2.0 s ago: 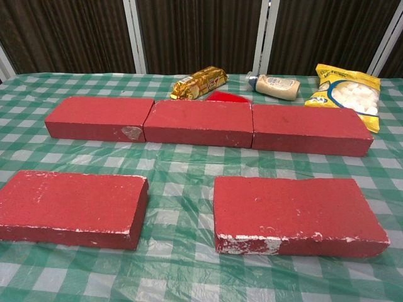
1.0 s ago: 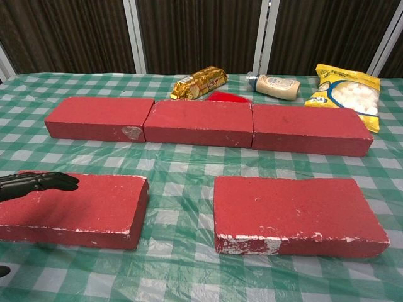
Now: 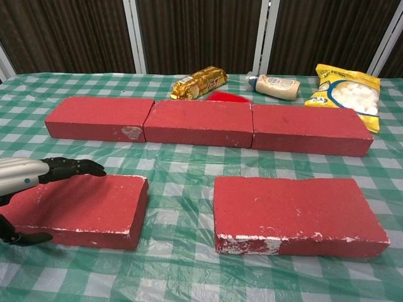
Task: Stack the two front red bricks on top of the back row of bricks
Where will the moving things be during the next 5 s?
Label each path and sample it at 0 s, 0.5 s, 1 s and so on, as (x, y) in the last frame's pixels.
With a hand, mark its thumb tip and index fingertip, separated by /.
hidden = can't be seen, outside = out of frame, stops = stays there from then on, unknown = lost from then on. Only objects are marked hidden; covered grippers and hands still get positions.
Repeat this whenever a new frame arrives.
red brick with lightly chipped edges: (66, 208) (66, 208) (67, 205) (67, 203) (67, 202) (68, 201) (71, 191) (89, 148) (118, 117) (144, 103) (152, 103)
left robot hand: (52, 237)/(105, 174) (57, 233)/(107, 173) (59, 230)/(109, 174) (60, 228)/(110, 174) (60, 227)/(111, 174) (62, 225)/(111, 170) (65, 215)/(112, 157) (84, 169)/(127, 115) (122, 131)/(157, 89) (147, 114)/(173, 78) (155, 114)/(181, 80)

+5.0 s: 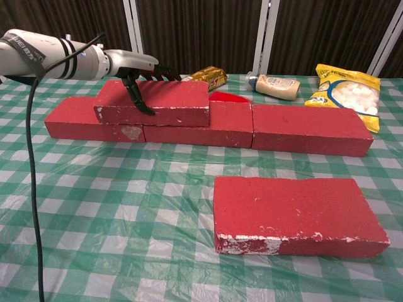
left robot hand: (155, 114)/(181, 80) (157, 114)/(184, 81) (155, 114)/(184, 82) (156, 110)/(186, 82) (157, 99)/(184, 69) (158, 74)/(174, 47) (156, 68)/(164, 50) (151, 81)/(162, 61) (147, 84)/(160, 65) (146, 81)/(160, 68) (141, 71)/(154, 59)

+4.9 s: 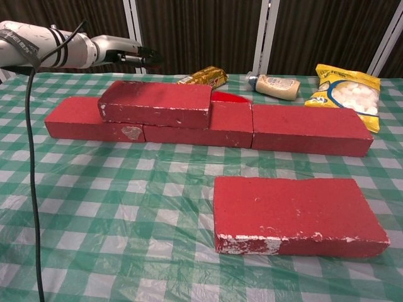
red brick with large white worn patch: (297, 216) (297, 216) (297, 216) (297, 216) (297, 216) (297, 216) (297, 214) (301, 185) (300, 102) (283, 86) (276, 98)
left robot hand: (154, 68)/(163, 60) (93, 82)/(117, 53) outside outside outside outside outside outside outside outside outside
right robot hand: outside (402, 198)/(382, 123) (363, 218)/(329, 134) (314, 245)/(274, 160) (292, 250)/(258, 172) (285, 246)/(258, 174) (286, 247)/(260, 176) (290, 215)/(268, 147) (288, 123)/(275, 71) (274, 102)/(258, 62) (268, 114)/(251, 76)

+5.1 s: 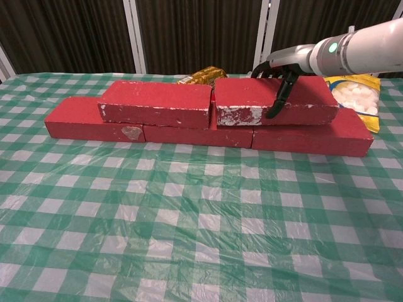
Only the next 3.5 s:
red brick with large white worn patch: (275, 101) (272, 104) (272, 107) (273, 109) (273, 109) (273, 109) (273, 109) (267, 109)
right robot hand: (267, 117)/(251, 79) (263, 119)/(249, 82) (265, 121)/(249, 83) (267, 125)/(251, 85) (304, 98)/(289, 54) (381, 104)/(380, 85) (343, 121)/(342, 97) (324, 130)/(322, 103)

